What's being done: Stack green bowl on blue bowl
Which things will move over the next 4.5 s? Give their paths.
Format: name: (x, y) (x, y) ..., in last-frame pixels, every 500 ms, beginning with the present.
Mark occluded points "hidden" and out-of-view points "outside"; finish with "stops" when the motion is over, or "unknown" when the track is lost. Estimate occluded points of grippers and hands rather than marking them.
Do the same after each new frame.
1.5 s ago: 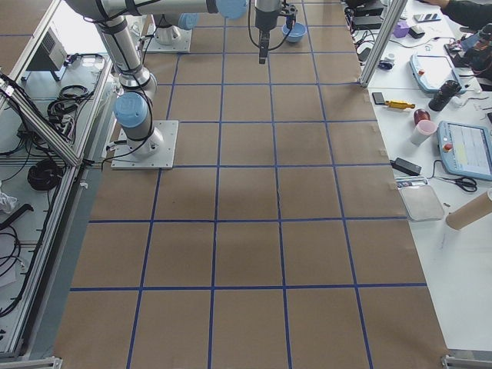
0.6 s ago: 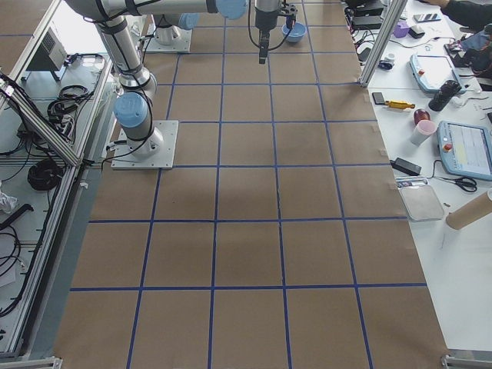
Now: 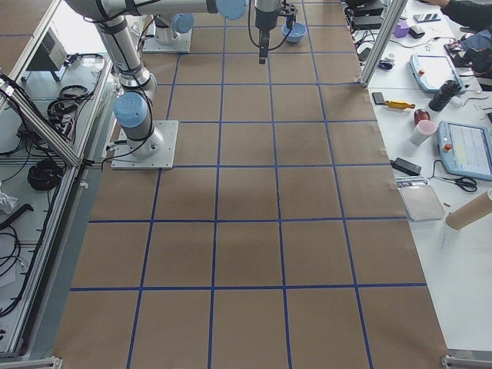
green bowl: hidden hidden (293, 6) (299, 17) (298, 22) (296, 26) stops

